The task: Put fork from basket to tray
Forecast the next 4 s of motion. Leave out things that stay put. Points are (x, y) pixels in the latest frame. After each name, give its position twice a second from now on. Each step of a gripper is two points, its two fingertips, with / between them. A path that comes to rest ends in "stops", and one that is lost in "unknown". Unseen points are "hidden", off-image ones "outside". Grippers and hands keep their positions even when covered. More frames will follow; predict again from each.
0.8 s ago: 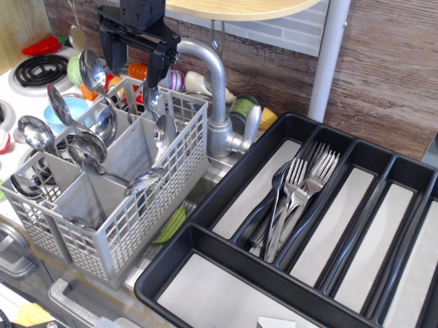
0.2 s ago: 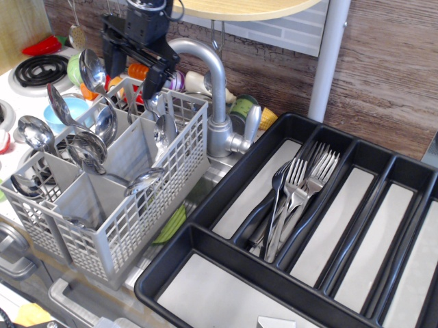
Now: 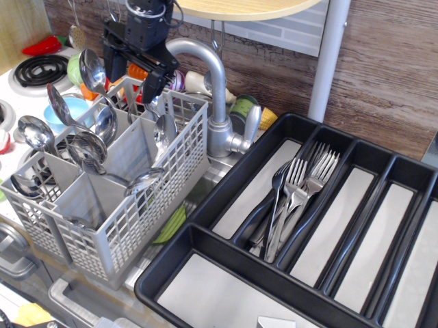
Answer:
metal fork: (130, 146) (128, 146) (123, 116) (147, 72) (192, 69) (226, 100) (242, 118) (249, 149) (265, 178)
black robot gripper: (114, 81)/(146, 103) (120, 100)/(134, 109) (118, 66)/(126, 70) outside outside (207, 43)/(216, 45) (222, 65)/(231, 67) (231, 101)/(240, 104) (245, 134)/(254, 136)

